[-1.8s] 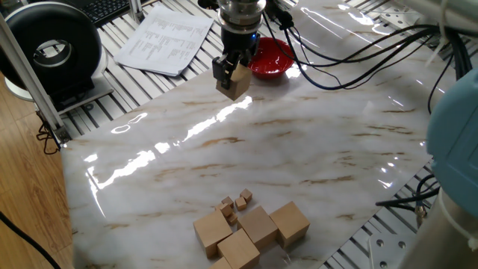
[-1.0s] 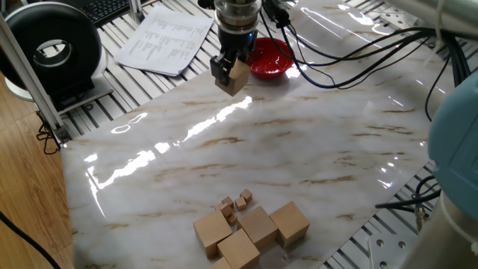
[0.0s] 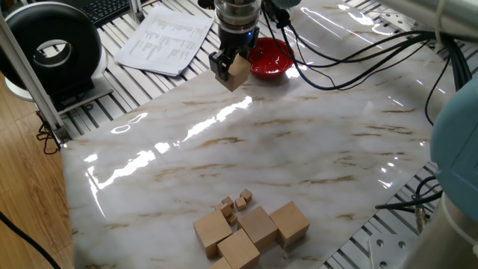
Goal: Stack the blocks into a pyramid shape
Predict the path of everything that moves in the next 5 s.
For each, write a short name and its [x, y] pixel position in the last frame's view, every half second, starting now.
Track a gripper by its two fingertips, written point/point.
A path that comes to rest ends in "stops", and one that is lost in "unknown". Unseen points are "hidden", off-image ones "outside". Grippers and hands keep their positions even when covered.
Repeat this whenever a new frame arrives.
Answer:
large wooden cube: [233, 72] [237, 81] [241, 90] [242, 94] [242, 98] [240, 99] [241, 101] [244, 103] [250, 106] stops
gripper: [231, 73]/[231, 73] [228, 78]/[228, 78] [237, 91]/[238, 91] [243, 96]/[243, 96] [241, 100]/[241, 100] [239, 100]/[240, 100] [240, 101]/[240, 101] [242, 103]/[243, 103] [248, 107]/[248, 107] [252, 108]/[252, 108] [251, 110]/[254, 108]

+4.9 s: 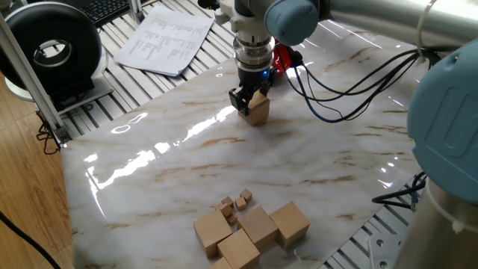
large wooden cube: [254, 108] [250, 105] [246, 102] [251, 107] [252, 106] [249, 102] stops
gripper: [252, 109]/[254, 108] [245, 109]/[253, 102] [239, 105]/[246, 98] [244, 110]/[252, 103] [246, 109]/[256, 102] [243, 106]/[254, 99] [241, 108]/[254, 100] [239, 108]/[256, 97] [241, 114]/[262, 99] [245, 111]/[266, 92] [241, 106]/[260, 86]

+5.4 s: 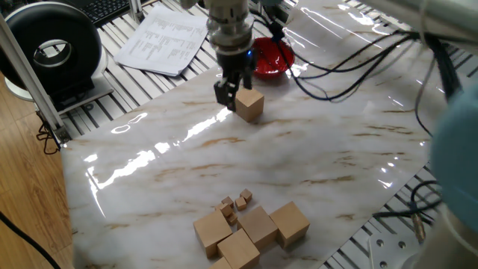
gripper: [232, 109]/[246, 90] [229, 113]/[233, 106] [220, 100]/[220, 100] [202, 97]/[203, 97] [196, 102]/[196, 101] [193, 121]/[193, 121] [211, 136]/[211, 136] [240, 148]/[240, 147] [253, 167]/[251, 163] [253, 172]/[253, 172] [256, 171]/[256, 171]

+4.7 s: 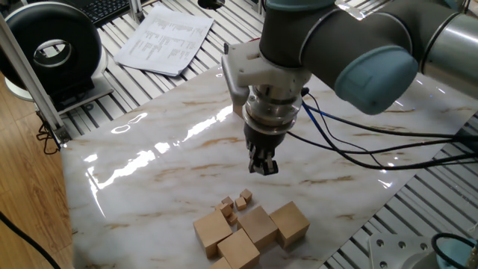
gripper: [254, 171]/[254, 170] [254, 174]/[254, 173] [265, 179]/[265, 179] [273, 194]/[273, 194] [280, 202]/[271, 185] [263, 209]/[251, 187] [263, 216]/[249, 192] [278, 217]/[262, 193] [310, 211]/[282, 180] [320, 211]/[293, 181] [314, 219]/[288, 187]

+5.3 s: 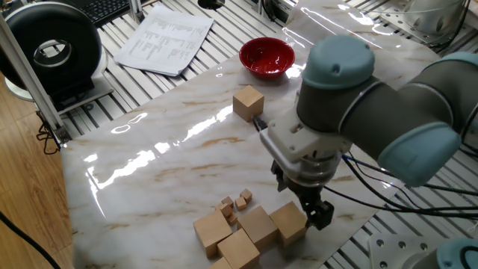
gripper: [308, 223]/[283, 191] [305, 226]/[280, 193] [307, 228]/[282, 195] [299, 226]/[282, 202] [288, 213]/[285, 209] [292, 190]/[291, 190] [301, 196]/[290, 173] [302, 209]/[281, 174] [288, 224]/[268, 189] [288, 233]/[268, 197] [288, 235]/[268, 199]

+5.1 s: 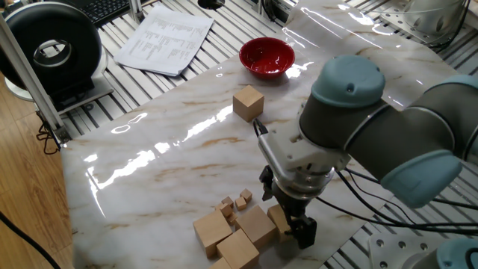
large wooden cube: [288, 222] [288, 220] [288, 220] [288, 220] [288, 220] [285, 220] [283, 221] [286, 211] [290, 199] [287, 174] [277, 158]
gripper: [288, 235]/[268, 200] [292, 233]/[272, 197] [296, 239]/[276, 202] [299, 239]/[279, 204] [298, 237]/[278, 202] [288, 228]/[278, 208] [279, 224]/[277, 219] [282, 219]/[281, 218] [287, 203]/[287, 203] [283, 171]/[283, 171] [271, 153]/[271, 153]

